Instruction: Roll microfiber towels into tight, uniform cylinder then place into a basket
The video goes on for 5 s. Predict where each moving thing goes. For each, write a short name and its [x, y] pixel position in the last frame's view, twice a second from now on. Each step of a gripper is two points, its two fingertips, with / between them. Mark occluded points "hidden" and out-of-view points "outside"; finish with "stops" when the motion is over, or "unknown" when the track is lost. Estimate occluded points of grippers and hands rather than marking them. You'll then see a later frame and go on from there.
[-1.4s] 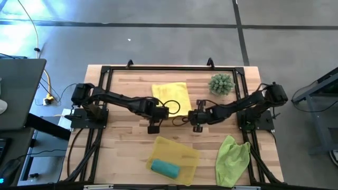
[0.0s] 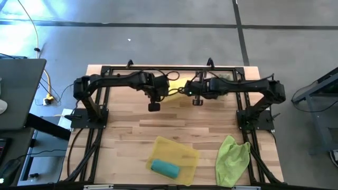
yellow microfiber towel: [173, 90] [174, 91] [174, 92] [174, 90] [174, 78] [169, 89] [168, 88] [167, 83] [167, 100] stops
robot's left gripper: [159, 99]/[159, 99] [159, 103]/[159, 104] [161, 103]/[161, 107] [157, 99]/[157, 99] [149, 61]/[149, 61] [146, 71]/[146, 71] [145, 58]/[145, 58] [147, 91]/[147, 91] [150, 115]/[150, 115] [147, 108]/[147, 108] [147, 99]/[147, 99]
robot's right gripper: [194, 85]/[194, 85] [194, 91]/[194, 91] [193, 91]/[193, 91] [193, 86]/[193, 86] [196, 59]/[196, 59] [189, 70]/[189, 70] [191, 55]/[191, 55] [190, 90]/[190, 90] [187, 112]/[187, 112] [185, 104]/[185, 104] [184, 98]/[184, 98]

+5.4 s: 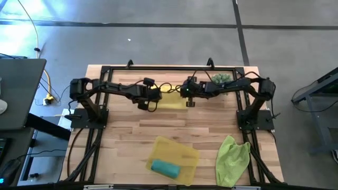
yellow microfiber towel: [170, 97] [171, 94] [172, 92] [173, 92] stops
robot's left gripper: [149, 92]/[149, 92] [152, 86]/[152, 86] [154, 81]/[154, 81] [158, 79]/[158, 79] [158, 80]/[158, 80] [158, 80]/[158, 80] [158, 80]/[158, 80] [157, 78]/[156, 79] [153, 77]/[153, 81] [161, 89]/[161, 93] [147, 92]/[148, 95]
robot's right gripper: [184, 91]/[184, 91] [186, 87]/[186, 87] [189, 86]/[189, 86] [191, 87]/[191, 87] [191, 85]/[191, 85] [194, 83]/[195, 79] [187, 90]/[187, 87] [187, 92]/[188, 90] stops

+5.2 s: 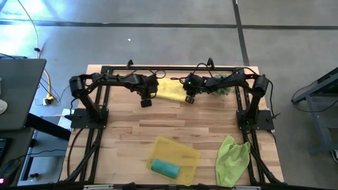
yellow microfiber towel: [173, 90] [174, 90] [174, 90] [175, 93] [177, 97] [177, 99] stops
robot's left gripper: [148, 93]/[148, 96] [157, 82]/[157, 84] [153, 89]/[154, 91] [162, 108]/[163, 111] [165, 98]/[165, 100] [159, 102]/[159, 104] [162, 112]/[162, 114] [162, 109]/[161, 112] [160, 110]/[158, 112] [160, 110]/[157, 111] [161, 112]/[157, 114]
robot's right gripper: [187, 92]/[187, 90] [183, 102]/[184, 100] [188, 99]/[190, 96] [189, 84]/[191, 82] [189, 98]/[191, 96] [191, 97]/[193, 95] [188, 91]/[189, 88] [187, 113]/[187, 110] [182, 120]/[181, 116] [181, 122]/[180, 116] [181, 123]/[179, 117]

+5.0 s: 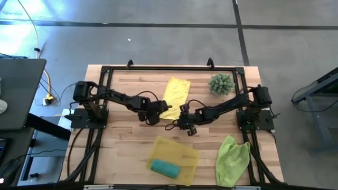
robot's left gripper: [161, 112]/[157, 114] [163, 115]/[160, 117] [161, 119]/[161, 119] [162, 120]/[162, 120] [163, 115]/[163, 115] [163, 111]/[163, 111] stops
robot's right gripper: [181, 123]/[179, 117] [180, 123]/[179, 118] [180, 122]/[180, 121] [179, 122]/[179, 122] [180, 118]/[180, 118] [180, 113]/[181, 113] [183, 111]/[183, 108] [177, 120]/[178, 116] [182, 113]/[182, 110] [183, 113]/[183, 110] [181, 115]/[182, 111]

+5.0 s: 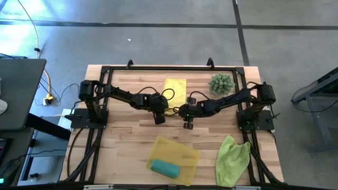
yellow microfiber towel: [174, 97] [174, 97] [174, 97] [174, 98] [174, 98] [174, 98] [175, 98] [176, 98] [170, 107] stops
robot's left gripper: [165, 111]/[165, 111] [165, 111]/[165, 111] [163, 110]/[163, 111] [163, 107]/[163, 112] [166, 111]/[165, 116] [166, 112]/[165, 118] [165, 110]/[165, 115] [164, 112]/[164, 112] [162, 125]/[162, 125] [164, 120]/[164, 120] [162, 114]/[162, 114]
robot's right gripper: [181, 115]/[182, 111] [182, 118]/[182, 112] [182, 118]/[183, 113] [182, 118]/[183, 113] [182, 118]/[183, 113] [182, 118]/[183, 114] [182, 118]/[183, 114] [182, 116]/[182, 116] [180, 125]/[180, 125] [180, 123]/[180, 123] [179, 120]/[179, 120]

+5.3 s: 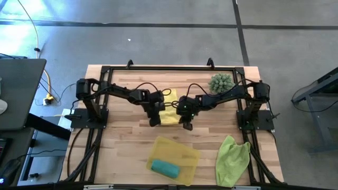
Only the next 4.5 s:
robot's left gripper: [160, 124]/[160, 124] [158, 117]/[158, 117] [158, 118]/[158, 118] [158, 118]/[158, 118] [158, 117]/[158, 118] [158, 118]/[158, 118] [158, 118]/[158, 119] [153, 115]/[153, 118] [157, 117]/[157, 122] [159, 114]/[159, 118]
robot's right gripper: [179, 123]/[179, 123] [177, 117]/[177, 117] [177, 112]/[178, 111] [177, 115]/[177, 111] [175, 120]/[174, 114] [175, 119]/[174, 113] [176, 116]/[175, 112] [175, 115]/[175, 115] [174, 116]/[174, 116] [175, 113]/[175, 113]

